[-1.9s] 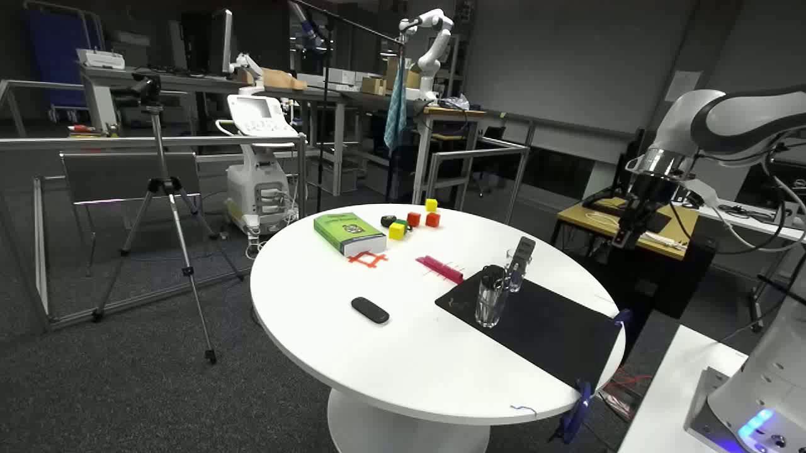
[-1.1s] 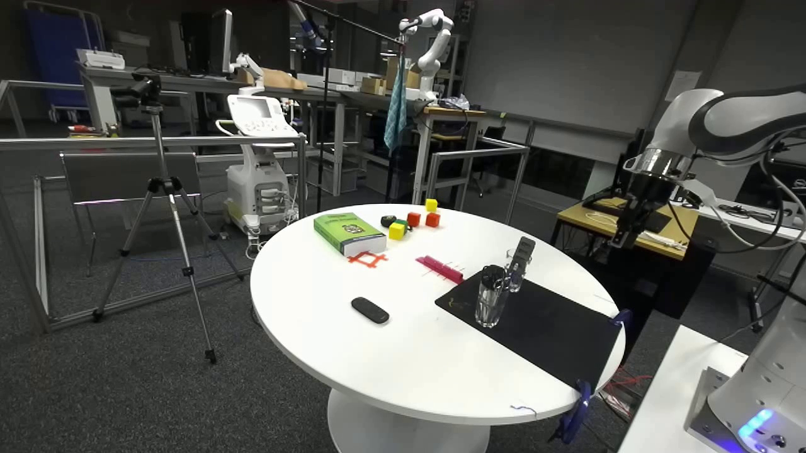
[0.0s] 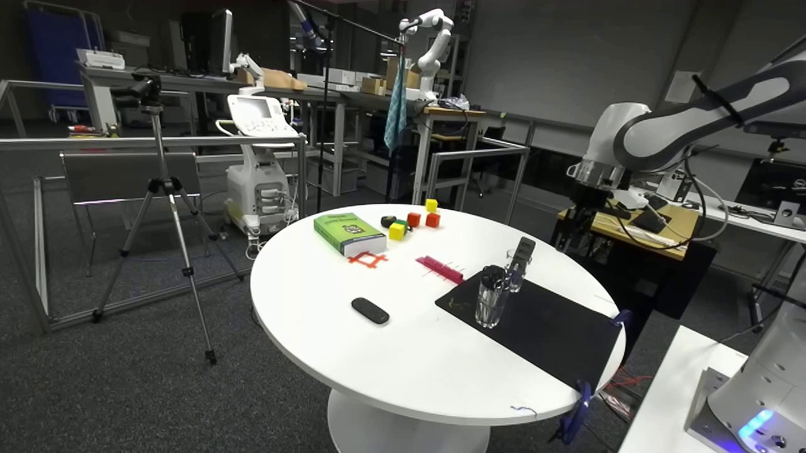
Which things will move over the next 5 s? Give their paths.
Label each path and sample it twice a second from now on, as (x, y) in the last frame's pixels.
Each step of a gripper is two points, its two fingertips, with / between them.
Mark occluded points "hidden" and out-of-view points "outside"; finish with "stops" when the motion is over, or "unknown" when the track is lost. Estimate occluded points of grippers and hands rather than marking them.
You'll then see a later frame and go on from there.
gripper: (573, 247)/(560, 251) (554, 246)/(541, 249) (539, 249)/(524, 252) (524, 249)/(508, 252) (517, 257)/(500, 258) (522, 265)/(504, 267) (523, 265)/(504, 268) (524, 265)/(505, 268) (524, 268)/(509, 271) (520, 272)/(516, 273) (518, 271)/(516, 271)

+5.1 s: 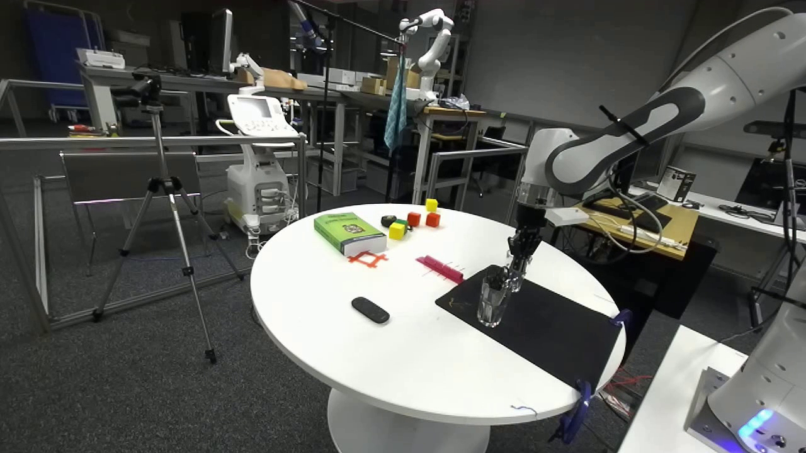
blue pen: (499, 289) (500, 282) (504, 261) (520, 242) (543, 225) (557, 218) (558, 218) (554, 214) (545, 218) (539, 222) (534, 229)
gripper: (518, 271)/(516, 271) (518, 263)/(516, 264) (515, 243)/(514, 244) (527, 222)/(525, 222) (556, 201)/(555, 202) (573, 192)/(571, 192) (578, 189)/(576, 189) (570, 191)/(568, 191) (559, 203)/(557, 203) (550, 207)/(548, 207) (544, 213)/(542, 213)

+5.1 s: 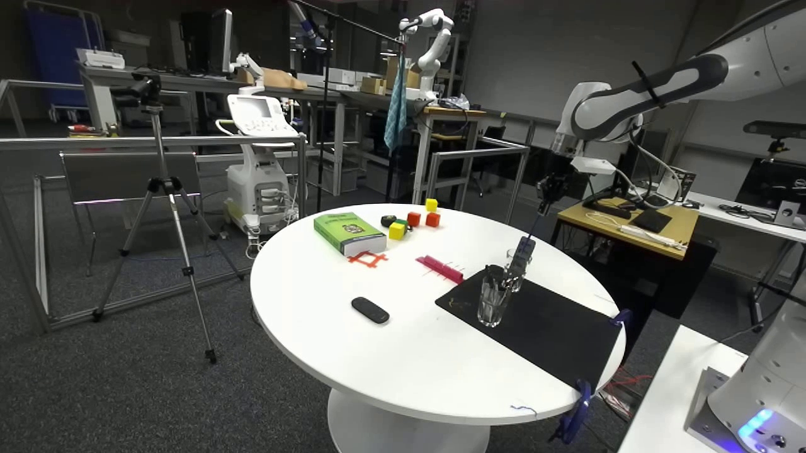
blue pen: (533, 230) (530, 240) (525, 247) (522, 252) (520, 256) (519, 260) stops
gripper: (543, 215)/(541, 215) (541, 223)/(539, 223) (534, 230)/(533, 230) (529, 235)/(528, 235) (529, 236)/(523, 236) (534, 233)/(518, 233) (527, 229)/(507, 228) (514, 231)/(494, 227) (509, 235)/(487, 231) (504, 244)/(481, 240) (504, 258)/(477, 254)

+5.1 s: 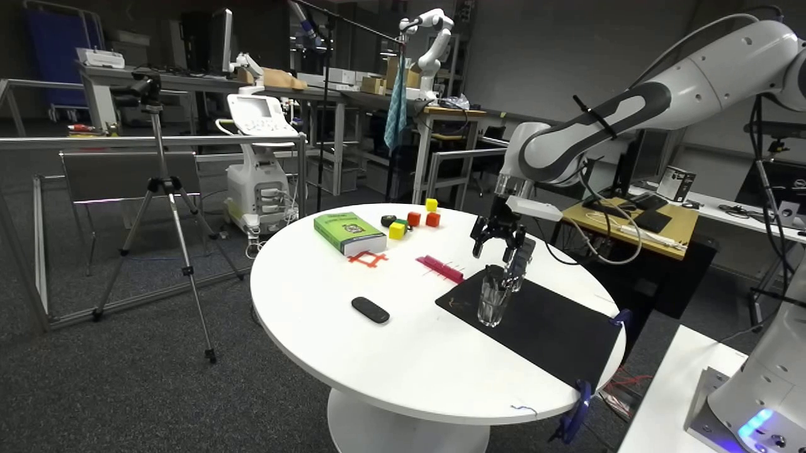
black-handled scissors: (492, 291) (492, 291) (492, 291) (492, 290) (491, 288) (489, 282) (490, 271) (494, 258) (503, 244) (511, 231) (521, 222)
gripper: (504, 262)/(477, 258) (505, 276)/(478, 275) (504, 280)/(479, 280) (495, 281)/(487, 281) (493, 280)/(490, 280) (490, 274)/(487, 274) (488, 264)/(485, 264) (495, 252)/(492, 252) (503, 236)/(500, 236) (509, 223)/(506, 223) (521, 211)/(518, 210)

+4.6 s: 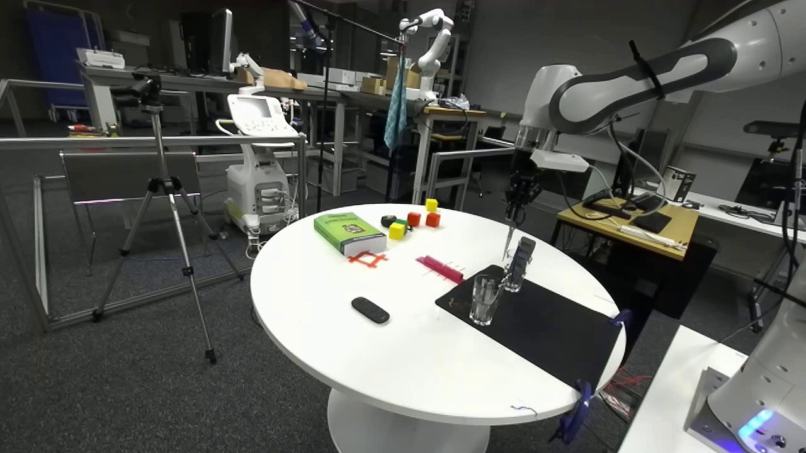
black-handled scissors: (513, 228) (523, 221) (533, 216) (542, 215) (548, 214) (540, 215) (535, 222) (530, 231) (525, 240) (520, 248) (517, 254)
gripper: (512, 220)/(509, 220) (523, 209)/(521, 209) (534, 205)/(531, 205) (544, 203)/(542, 203) (552, 202)/(549, 201) (545, 200)/(542, 200) (536, 208)/(533, 207) (530, 219)/(527, 219) (530, 229)/(527, 229) (523, 233)/(521, 233) (520, 240)/(518, 240)

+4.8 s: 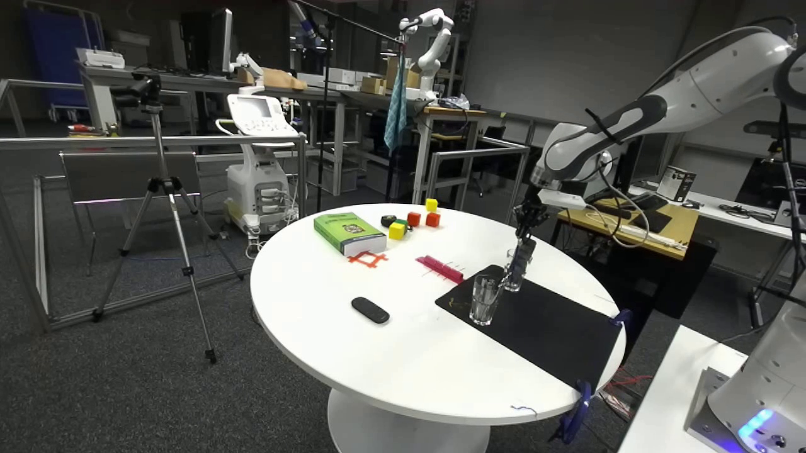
gripper: (521, 237)/(518, 237) (519, 242)/(517, 242) (518, 245)/(515, 245) (522, 246)/(511, 245) (525, 237)/(503, 234) (514, 220)/(492, 215) (501, 218)/(478, 210) (497, 231)/(474, 224) (498, 242)/(473, 233) (505, 259)/(477, 248) (519, 272)/(487, 263)

